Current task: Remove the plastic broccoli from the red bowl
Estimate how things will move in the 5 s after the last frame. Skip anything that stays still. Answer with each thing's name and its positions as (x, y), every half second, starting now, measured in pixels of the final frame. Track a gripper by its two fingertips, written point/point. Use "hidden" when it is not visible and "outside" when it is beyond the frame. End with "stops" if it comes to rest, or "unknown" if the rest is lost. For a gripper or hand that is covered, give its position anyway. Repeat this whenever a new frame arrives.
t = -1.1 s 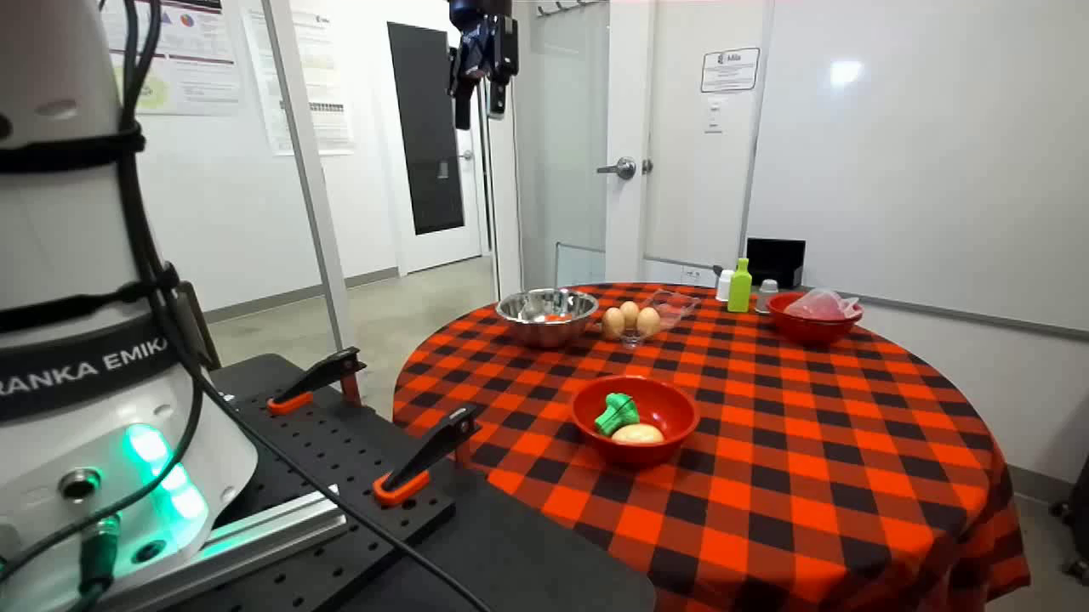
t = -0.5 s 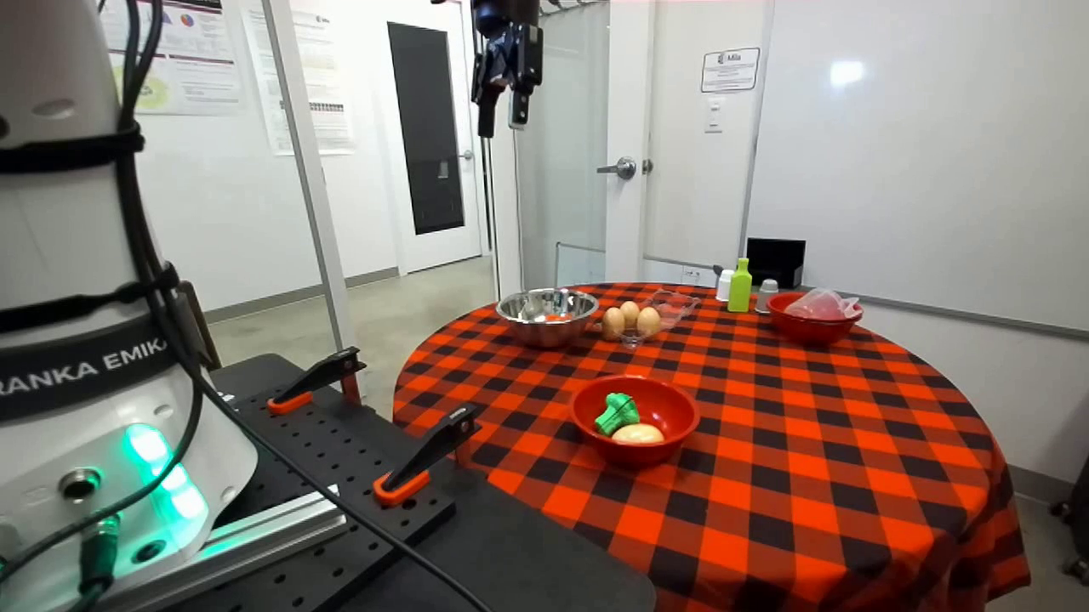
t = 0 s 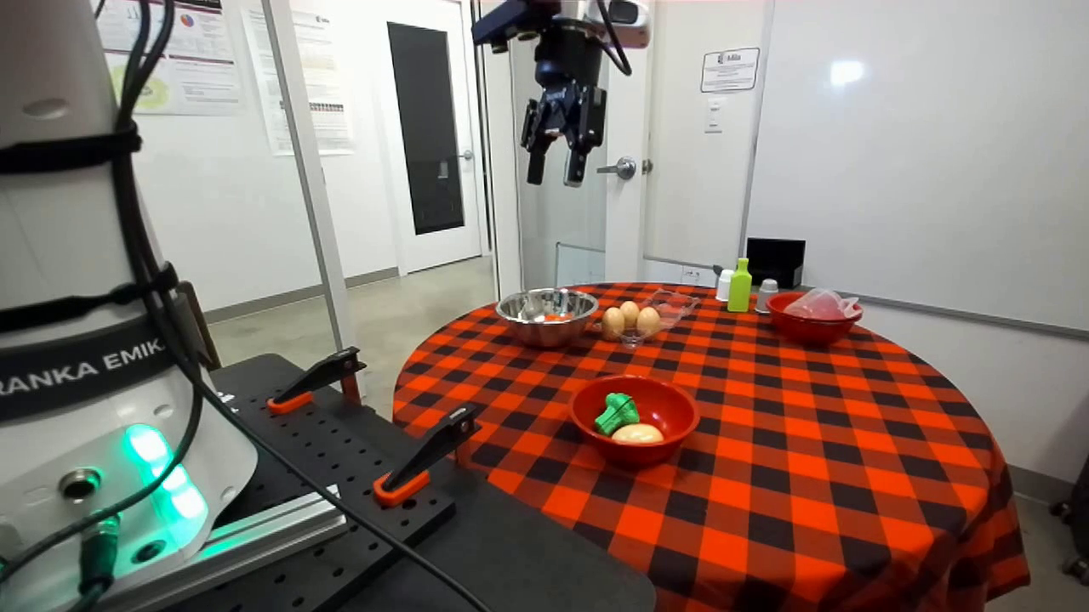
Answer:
gripper: (574, 187)/(537, 185) (597, 260)/(559, 252) (627, 321)/(588, 309) (642, 370)/(607, 354) (643, 372)/(609, 355) (655, 383)/(618, 365) (647, 399)/(612, 380) (642, 404)/(608, 386) (635, 408)/(602, 390) (637, 419)/(605, 401) (635, 421)/(614, 409)

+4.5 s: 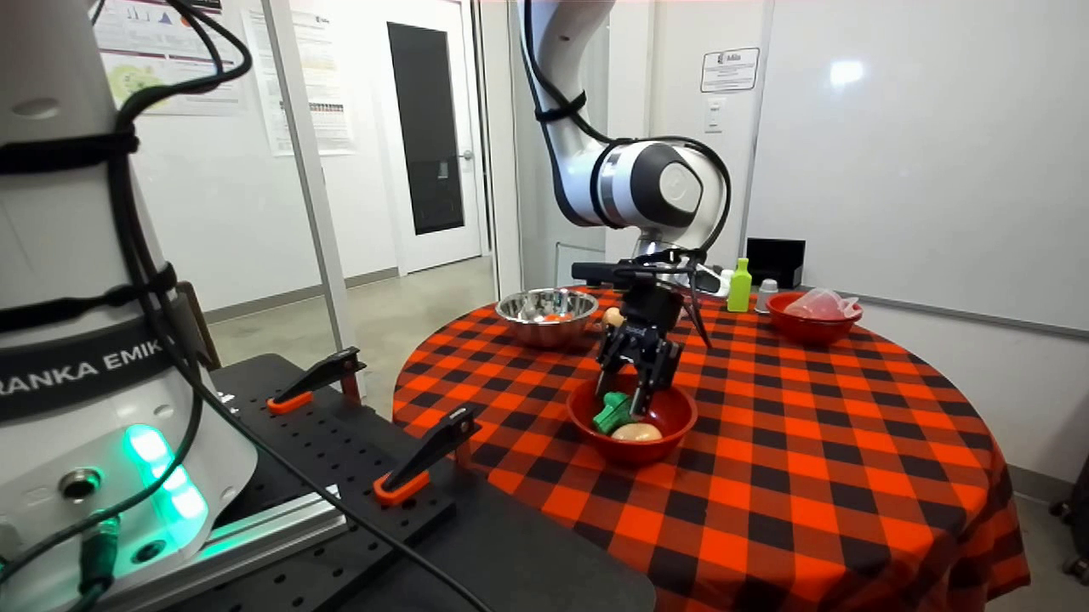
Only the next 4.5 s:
green plastic broccoli: (616, 413) (619, 413) (621, 409) (621, 378) (621, 346) (609, 338) (582, 356) (583, 367) (589, 377) (594, 384)
gripper: (637, 418)/(604, 400) (635, 421)/(614, 409) (640, 420)/(619, 408) (654, 391)/(631, 383) (654, 335)/(629, 333) (624, 330)/(599, 328) (600, 353)/(575, 351) (596, 371)/(571, 369) (608, 369)/(566, 365) (624, 357)/(578, 354)

